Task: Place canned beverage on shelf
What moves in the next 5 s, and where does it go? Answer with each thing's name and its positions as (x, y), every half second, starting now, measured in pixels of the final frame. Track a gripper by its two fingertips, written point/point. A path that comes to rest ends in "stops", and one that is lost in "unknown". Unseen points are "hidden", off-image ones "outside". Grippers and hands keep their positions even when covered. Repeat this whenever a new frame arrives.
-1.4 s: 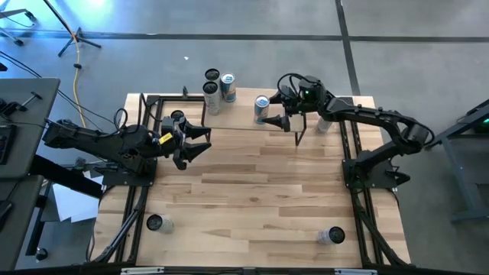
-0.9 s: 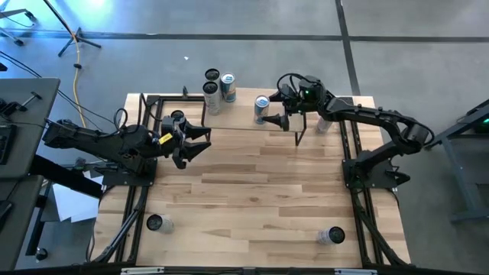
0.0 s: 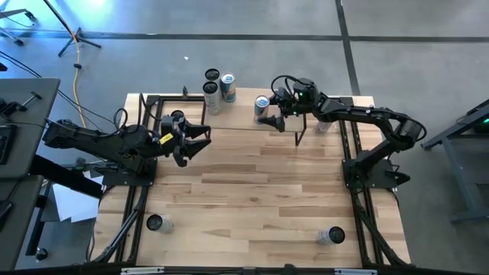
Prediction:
blue and silver can: (261, 110) (261, 110) (261, 111) (261, 111) (258, 109) (249, 105) (242, 102) (238, 101) (235, 100) stops
robot's left gripper: (211, 128)/(211, 140) (211, 128)/(211, 139) (210, 128)/(211, 139) (210, 128)/(211, 139) (210, 128)/(211, 139) (210, 128)/(211, 139) (209, 132)/(207, 144) (198, 127)/(193, 139) stops
robot's right gripper: (259, 119)/(260, 104) (258, 118)/(261, 102) (257, 121)/(258, 105) (256, 117)/(257, 106) (255, 115)/(257, 105) (245, 105)/(250, 95) (230, 103)/(237, 95) (230, 97)/(237, 89) (228, 100)/(235, 93) stops

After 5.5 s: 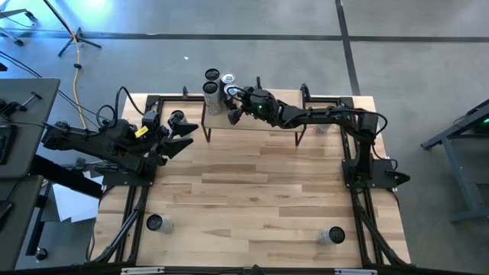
robot's left gripper: (198, 127)/(193, 139) (198, 127)/(193, 139) (198, 127)/(193, 140) (198, 126)/(194, 139) (198, 125)/(194, 138) (197, 124)/(194, 139) (199, 126)/(196, 141) (194, 108)/(197, 120) (194, 107)/(197, 119) (191, 109)/(191, 122) (183, 107)/(181, 121)
robot's right gripper: (225, 102)/(233, 94) (223, 104)/(233, 92) (232, 107)/(243, 91) (248, 125)/(253, 106) (248, 125)/(252, 111) (248, 122)/(252, 111) (246, 117)/(247, 116) (244, 109)/(244, 109) (237, 105)/(237, 105) stops

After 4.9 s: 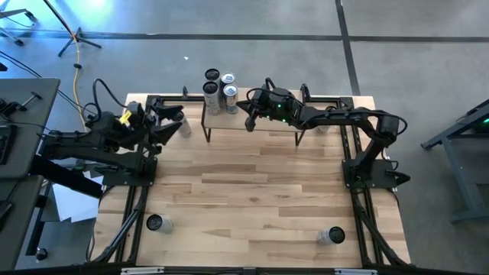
robot's right gripper: (237, 104)/(237, 104) (234, 105)/(234, 105) (236, 102)/(236, 102) (242, 91)/(242, 91) (238, 91)/(238, 91) (235, 95)/(235, 95) (240, 91)/(240, 91) (241, 56)/(241, 56) (232, 72)/(232, 72) (228, 74)/(228, 74) (228, 77)/(228, 77)

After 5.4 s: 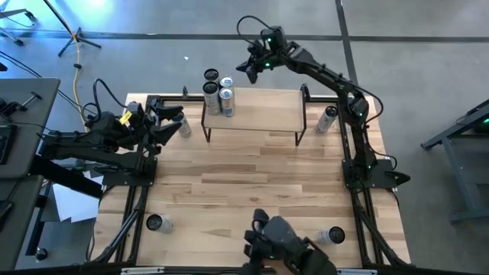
robot's left gripper: (183, 108)/(182, 122) (184, 108)/(184, 121) (185, 109)/(185, 123) (187, 118)/(183, 134) (191, 120)/(187, 135) (192, 121)/(189, 135) (195, 122)/(192, 137) (198, 126)/(195, 140) (193, 149)/(187, 162) (159, 187)/(166, 199) (143, 211)/(154, 221)
robot's right gripper: (237, 69)/(237, 69) (258, 83)/(258, 83) (264, 118)/(264, 118) (263, 145)/(263, 145) (263, 145)/(263, 145) (263, 145)/(263, 145) (262, 145)/(262, 145) stops

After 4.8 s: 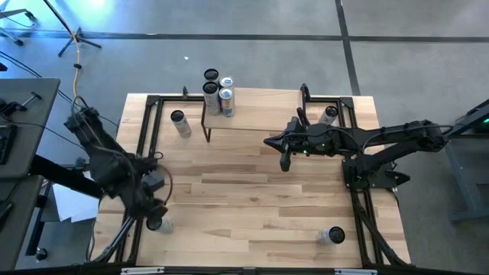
robot's left gripper: (148, 204)/(159, 214) (144, 212)/(156, 223) (146, 215)/(158, 225) (147, 216)/(160, 226) (150, 214)/(162, 224) (149, 215)/(162, 225) (148, 220)/(161, 230) stops

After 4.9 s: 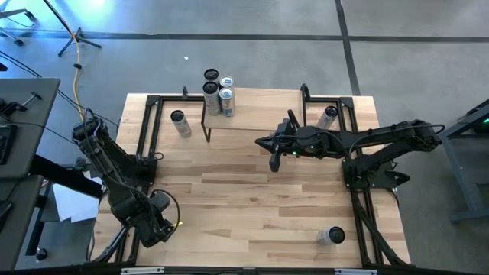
robot's left gripper: (149, 220)/(162, 230) (150, 221)/(161, 229) (152, 221)/(161, 229) (173, 203)/(181, 211) (189, 177)/(197, 185) (190, 174)/(198, 182) (190, 173)/(199, 182) (190, 173)/(199, 182) (191, 172)/(200, 183) (192, 157)/(200, 169) (182, 139)/(189, 151)

